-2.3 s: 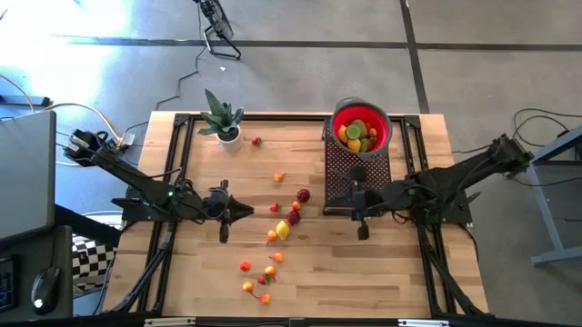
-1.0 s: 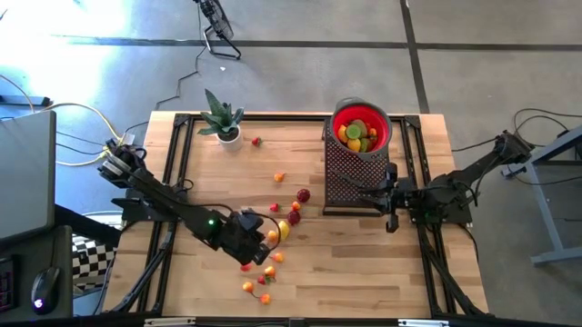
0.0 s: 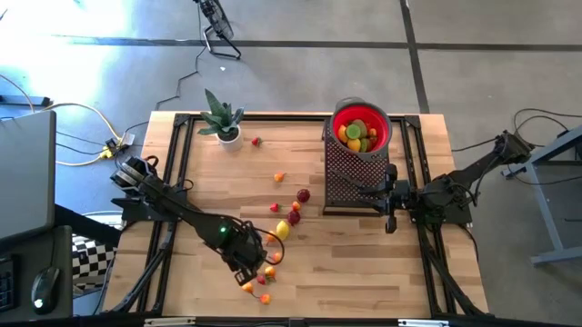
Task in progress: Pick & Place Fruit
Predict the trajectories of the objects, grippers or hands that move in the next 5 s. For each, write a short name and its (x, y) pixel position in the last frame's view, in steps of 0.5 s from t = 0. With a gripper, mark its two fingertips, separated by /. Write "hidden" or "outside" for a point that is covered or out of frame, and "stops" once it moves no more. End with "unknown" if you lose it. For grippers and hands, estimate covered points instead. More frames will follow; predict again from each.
robot's left gripper: (238, 260)/(239, 263) (236, 251)/(240, 263) (236, 251)/(240, 264) (240, 253)/(242, 267) (243, 258)/(245, 272) (243, 261)/(245, 275) (243, 262)/(245, 275) (243, 265)/(245, 272) stops

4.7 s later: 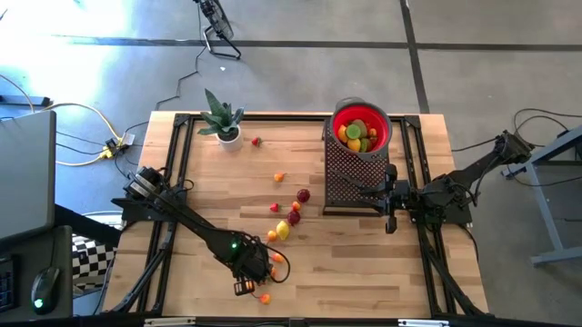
small red-orange fruit: hidden hidden hidden hidden hidden hidden (314, 170) (328, 136) (338, 116) (338, 122) (339, 128)
robot's left gripper: (244, 268)/(244, 269) (244, 268)/(244, 269) (244, 268)/(244, 269) (245, 268)/(245, 268) (243, 264)/(243, 264) (257, 242)/(257, 242) (292, 192)/(292, 192) (327, 135)/(327, 135) (334, 117)/(334, 117) (334, 122)/(334, 122) (332, 128)/(332, 128)
robot's right gripper: (358, 199)/(358, 194) (358, 199)/(358, 194) (358, 199)/(358, 194) (358, 200)/(358, 194) (358, 200)/(358, 194) (358, 200)/(358, 194) (358, 200)/(358, 194) (359, 189)/(360, 183) (364, 170)/(366, 165) (364, 175)/(366, 170) (364, 175)/(366, 170)

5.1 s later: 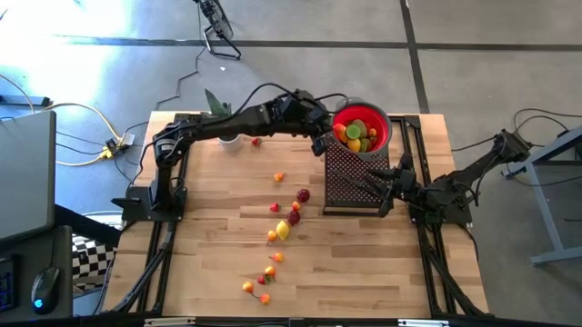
robot's left gripper: (331, 128)/(331, 128) (331, 128)/(332, 129) (331, 127)/(332, 129) (321, 145)/(321, 147) (309, 191)/(309, 191) (292, 208)/(292, 208) (274, 215)/(274, 215) (265, 235)/(265, 235) (273, 221)/(273, 221) (278, 194)/(278, 194) (283, 176)/(284, 187)

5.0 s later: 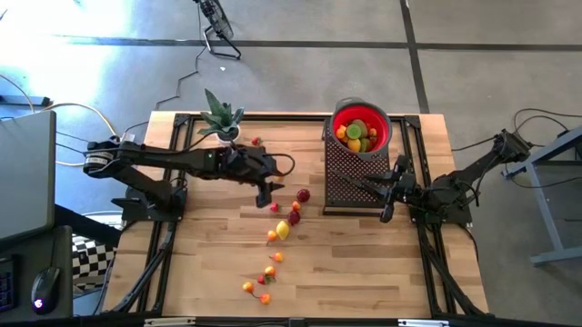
robot's left gripper: (283, 176)/(284, 187) (283, 178)/(284, 190) (281, 189)/(282, 201) (284, 200)/(285, 211) (282, 201)/(284, 212) (281, 201)/(282, 212) (282, 201)/(284, 212) (282, 201)/(284, 212) (283, 203)/(284, 210) stops

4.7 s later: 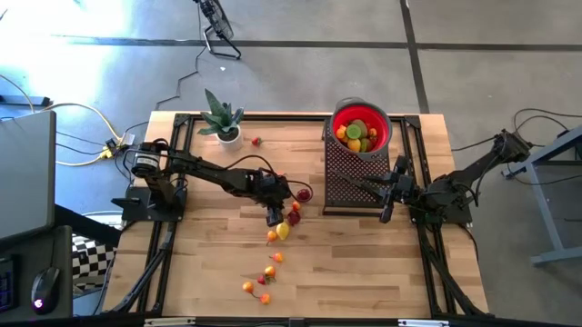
red strawberry: hidden hidden hidden (308, 174) (324, 165) (340, 168) (347, 178) stops
robot's left gripper: (283, 205)/(284, 208) (283, 207)/(283, 207) (296, 193)/(296, 193) (313, 179)/(313, 179) (337, 157)/(337, 157) (354, 172)/(354, 172) stops
robot's right gripper: (361, 183)/(363, 178) (361, 183)/(363, 178) (361, 183)/(363, 178) (361, 183)/(363, 178) (361, 183)/(363, 178) (360, 180)/(362, 174) (345, 190)/(350, 170) (340, 188)/(345, 168) (340, 188)/(344, 172) stops

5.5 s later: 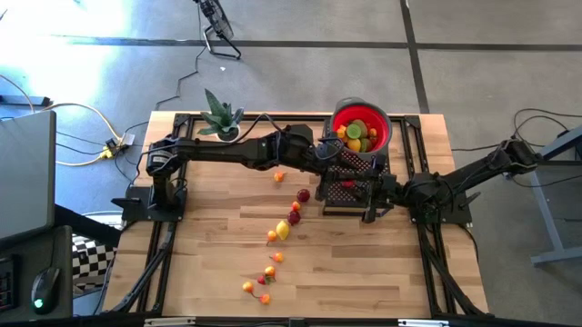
red strawberry: (347, 183) (347, 183) (349, 180) (356, 168) (370, 141) (371, 127) (367, 119) (363, 118) hidden hidden (375, 122)
robot's left gripper: (358, 169)/(357, 178) (358, 169)/(357, 178) (355, 166)/(353, 176) (332, 163)/(331, 173) (298, 161)/(298, 171) (279, 164)/(279, 173) (274, 164)/(274, 173) stops
robot's right gripper: (341, 185)/(343, 176) (341, 185)/(343, 175) (341, 183)/(343, 173) (349, 174)/(351, 165) (357, 149)/(363, 142) (362, 127)/(369, 122) (358, 124)/(365, 121) (357, 122)/(364, 118) (357, 123)/(368, 117) (360, 124)/(370, 118) (353, 148)/(356, 143)

